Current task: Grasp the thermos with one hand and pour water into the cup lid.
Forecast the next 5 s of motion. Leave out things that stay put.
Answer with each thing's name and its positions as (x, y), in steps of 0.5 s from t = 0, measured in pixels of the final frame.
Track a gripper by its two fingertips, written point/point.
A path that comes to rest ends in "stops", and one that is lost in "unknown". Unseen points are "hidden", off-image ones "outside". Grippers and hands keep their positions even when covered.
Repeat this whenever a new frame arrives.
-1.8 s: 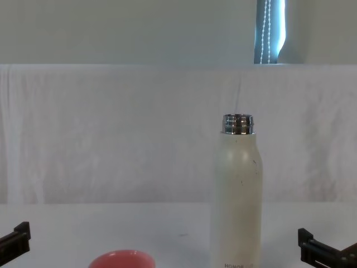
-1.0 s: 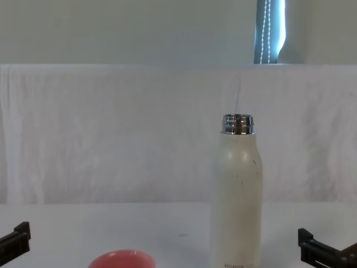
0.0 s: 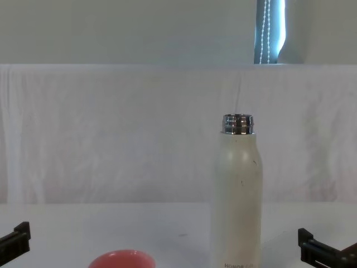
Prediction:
white thermos with steel neck: (237, 204) (237, 204) (237, 204) (237, 204) (236, 204) (235, 203) (234, 203) (232, 203) (231, 192) (232, 178) (233, 176)
right gripper: (302, 237)/(356, 222) (278, 230)/(331, 216) (254, 223)/(306, 210) (237, 214)/(287, 204) (226, 204)/(274, 196) (215, 201)/(263, 193) (207, 201)/(253, 192) (202, 201)/(247, 192) (201, 190)/(245, 181) (202, 177)/(247, 167) (203, 175)/(248, 164)

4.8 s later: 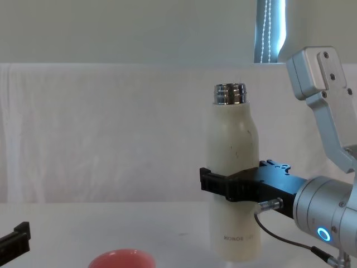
white thermos with steel neck: (233, 176) (233, 176) (240, 181) (257, 191) (266, 200) (261, 208) (255, 211) (247, 213) (239, 218) (235, 223) (231, 224)
right gripper: (203, 175)/(248, 164) (203, 175)/(248, 165) (209, 180)/(254, 167) (224, 192)/(271, 174) (233, 204)/(280, 177) (230, 214)/(273, 178) (229, 225)/(265, 176) (225, 234)/(253, 178) (220, 242)/(240, 184) (219, 250)/(232, 190) (218, 253)/(226, 192)

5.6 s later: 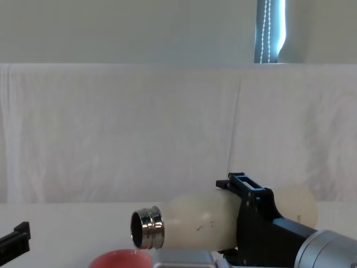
white thermos with steel neck: (228, 217) (227, 214) (225, 214) (223, 213) (221, 210) (219, 208) (219, 207) (220, 205) (221, 204) (221, 202) (220, 200)
right gripper: (216, 245)/(221, 184) (217, 243)/(219, 181) (215, 243)/(216, 181) (215, 242)/(214, 180) (214, 240)/(212, 178) (212, 237)/(210, 175) (211, 236)/(210, 174) (209, 234)/(214, 172) (207, 232)/(217, 170) (204, 229)/(218, 168) (200, 226)/(218, 166)

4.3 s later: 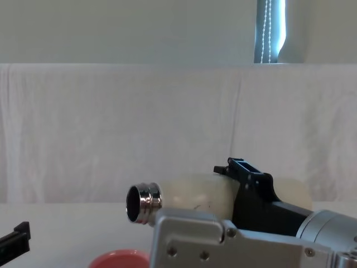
white thermos with steel neck: (222, 203) (221, 201) (219, 198) (220, 197) (226, 196) (232, 196) (240, 200) (247, 204) (243, 202) (233, 199) (229, 203)
right gripper: (206, 231)/(219, 169) (202, 227)/(218, 167) (198, 224)/(217, 164) (196, 218)/(222, 165) (197, 210)/(235, 169) (200, 205)/(245, 174) (208, 205)/(254, 183) (215, 205)/(262, 192) (211, 200)/(257, 191) (203, 198)/(247, 189) (199, 201)/(244, 192)

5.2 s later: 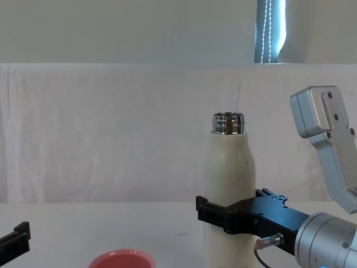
right gripper: (199, 203)/(244, 193) (201, 206)/(247, 197) (202, 209)/(249, 200) (220, 215)/(269, 205) (248, 224)/(300, 211) (261, 235)/(316, 218) (261, 244)/(317, 224) (263, 250)/(318, 229) (265, 257)/(320, 236) (268, 261)/(322, 240) (269, 258)/(324, 236)

